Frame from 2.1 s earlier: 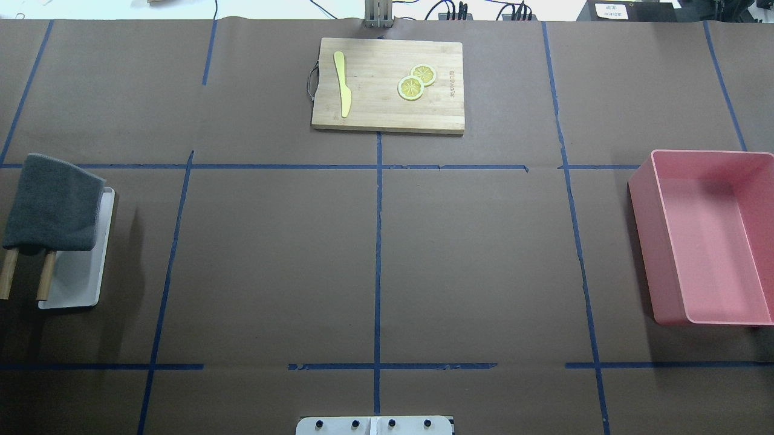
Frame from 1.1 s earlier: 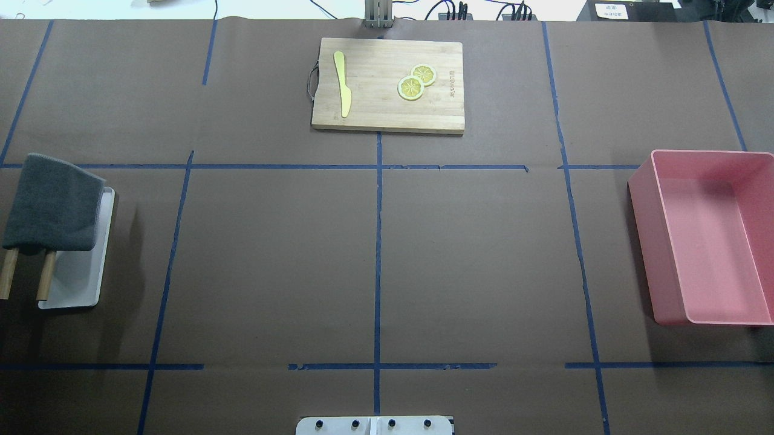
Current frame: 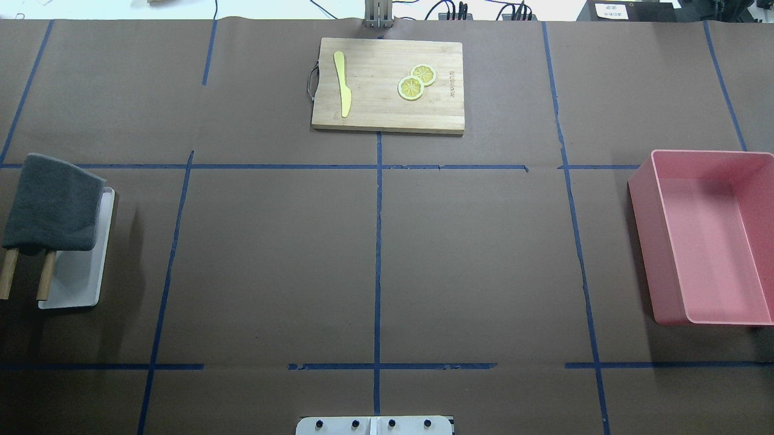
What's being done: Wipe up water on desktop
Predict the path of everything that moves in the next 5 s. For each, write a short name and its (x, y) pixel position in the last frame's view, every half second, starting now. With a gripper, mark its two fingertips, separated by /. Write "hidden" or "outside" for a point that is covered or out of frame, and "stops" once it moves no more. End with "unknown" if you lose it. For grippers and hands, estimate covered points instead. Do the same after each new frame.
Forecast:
robot's left gripper: outside outside outside outside outside outside/(15, 210) outside/(32, 215) (1, 221)/(31, 216) (3, 223)/(26, 218) (6, 223)/(23, 220) (11, 223)/(18, 221)

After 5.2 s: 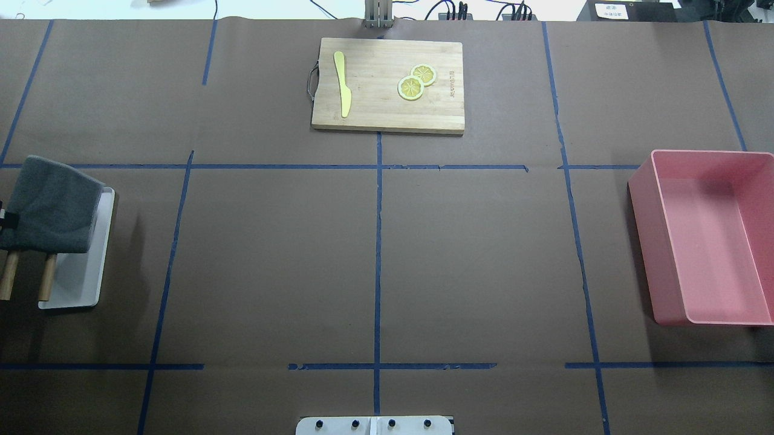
dark grey cloth: (50, 205) (38, 200) (27, 192) (35, 161) (62, 129) (127, 111) (189, 123) (237, 130) (291, 135) (338, 139) (367, 156)
robot's left gripper: (13, 223)/(15, 223) (2, 213)/(3, 212) outside outside (17, 87)/(19, 86) (103, 93)/(105, 92) (175, 107)/(176, 106) (227, 114)/(229, 112) (292, 119)/(293, 117) (339, 114)/(340, 113) (371, 147)/(373, 145)
robot's right gripper: outside outside outside outside outside (684, 96)/(725, 97) (556, 97)/(599, 89) (440, 157)/(485, 134) (410, 172)/(456, 139) (392, 191)/(438, 154) (385, 203)/(430, 166)

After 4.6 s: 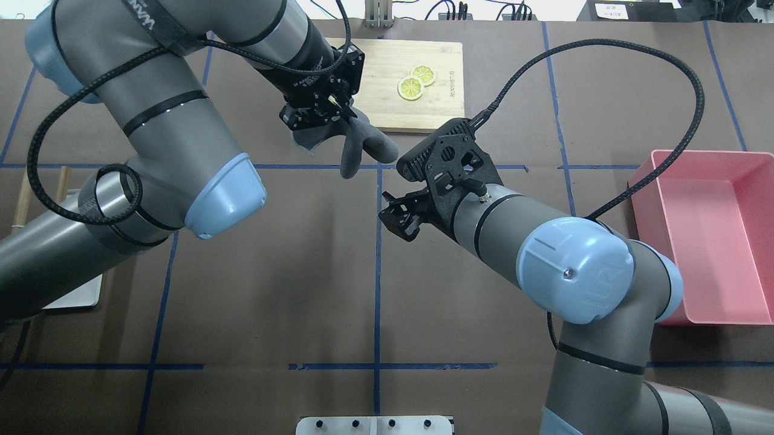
dark grey cloth: (348, 140) (371, 162) (386, 181) (388, 188) (388, 190) (387, 189) (389, 187) (390, 184) (392, 183) (394, 182) (411, 187)
robot's left gripper: (347, 119)/(349, 118) (376, 152)/(378, 151) (388, 166)/(390, 165) (394, 176)/(395, 175) (391, 176)/(393, 175) (389, 174)/(390, 172) (387, 170)/(388, 169) (384, 165)/(386, 164) (384, 165)/(386, 163) (368, 176)/(400, 150) (356, 177)/(403, 136)
robot's right gripper: (389, 195)/(435, 159) (384, 203)/(429, 167) (384, 202)/(424, 171) (388, 196)/(416, 176) (390, 197)/(414, 178) (390, 197)/(415, 178) (391, 197)/(416, 179) (400, 192)/(407, 186) (402, 190)/(404, 188) stops

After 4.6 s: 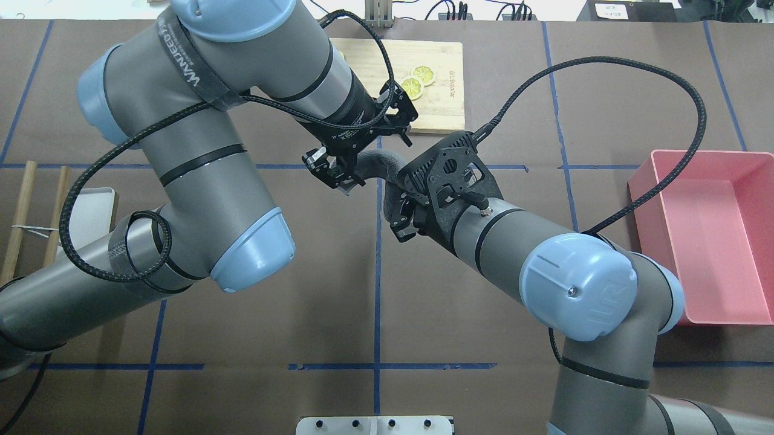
dark grey cloth: (394, 181) (417, 188) (439, 196) (470, 203) (536, 205) (575, 225) (559, 259) (531, 280) (503, 299) (488, 303) (516, 262)
robot's left gripper: (363, 178)/(402, 145) (348, 167)/(396, 125) (267, 138)/(315, 97) (159, 148)/(220, 118) (61, 152)/(128, 131) (20, 153)/(89, 133) (18, 151)/(87, 132) (16, 148)/(85, 129) stops
robot's right gripper: (404, 188)/(406, 186) (410, 188)/(413, 186) (450, 200)/(453, 198) (509, 207)/(511, 206) (585, 192)/(587, 190) (587, 210)/(589, 208) (552, 252)/(554, 250) (515, 283)/(517, 281) (480, 308)/(481, 306) (457, 323)/(459, 322) (489, 266)/(490, 265)

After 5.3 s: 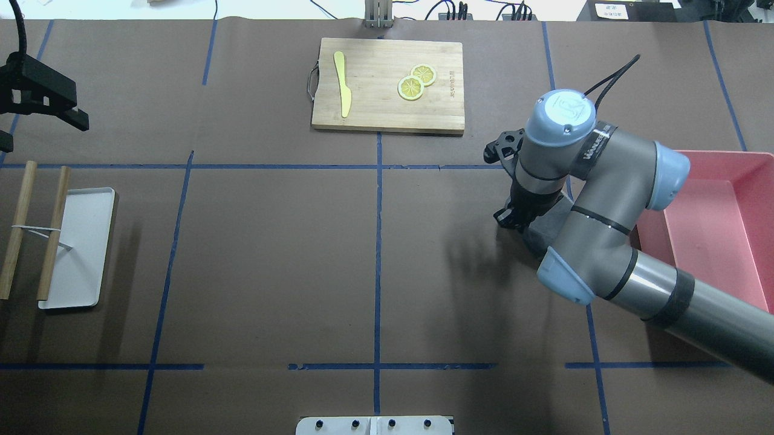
dark grey cloth: (547, 226) (534, 239) (519, 255) (497, 283) (476, 282) (460, 235) (529, 168) (610, 154) (727, 187) (754, 213) (747, 232)
robot's left gripper: (13, 144)/(83, 124) (0, 138)/(70, 119) outside/(60, 116) outside/(57, 113) outside/(51, 110) outside/(46, 118) outside/(40, 122) outside outside outside outside
robot's right gripper: (518, 230)/(520, 229) (518, 235)/(519, 234) (490, 264)/(491, 263) (461, 298)/(462, 297) (442, 299)/(444, 298) (452, 234)/(454, 233) (530, 158)/(533, 158) (655, 147)/(657, 147) outside outside outside

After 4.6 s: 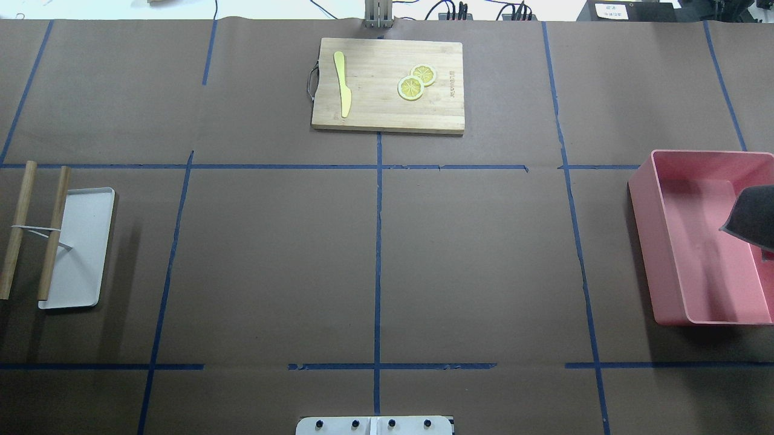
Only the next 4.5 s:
dark grey cloth: (757, 219) (743, 236) (729, 253) (722, 262) stops

